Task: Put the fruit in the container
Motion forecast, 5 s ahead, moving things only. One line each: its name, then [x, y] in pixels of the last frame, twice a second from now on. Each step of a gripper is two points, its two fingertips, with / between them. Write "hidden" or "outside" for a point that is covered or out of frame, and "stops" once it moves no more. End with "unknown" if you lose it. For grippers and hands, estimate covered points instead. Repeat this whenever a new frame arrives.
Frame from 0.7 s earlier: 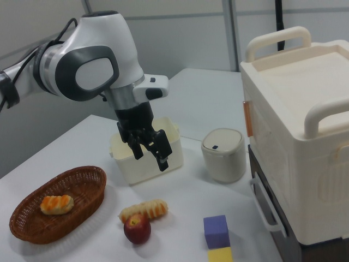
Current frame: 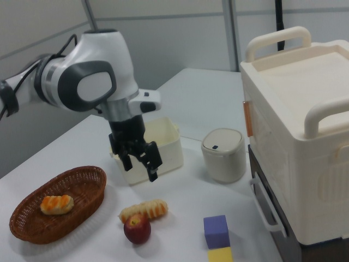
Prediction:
red apple: [137, 229] [137, 229] [137, 229] [136, 228] [134, 217] [133, 186] [132, 155] [131, 141] [131, 141] [146, 152] [158, 153]
long ridged bread: [144, 211] [144, 211] [144, 211] [144, 211] [144, 212] [144, 216] [144, 220] stops
gripper: [154, 179]/[131, 170] [134, 203]/[110, 197] [140, 223]/[114, 220] [146, 229]/[121, 226] [146, 228]/[124, 226] [141, 182]/[119, 182] [142, 149]/[122, 150] [143, 143]/[124, 143] [138, 140]/[119, 141] [138, 141]/[117, 142] [150, 145]/[128, 145]

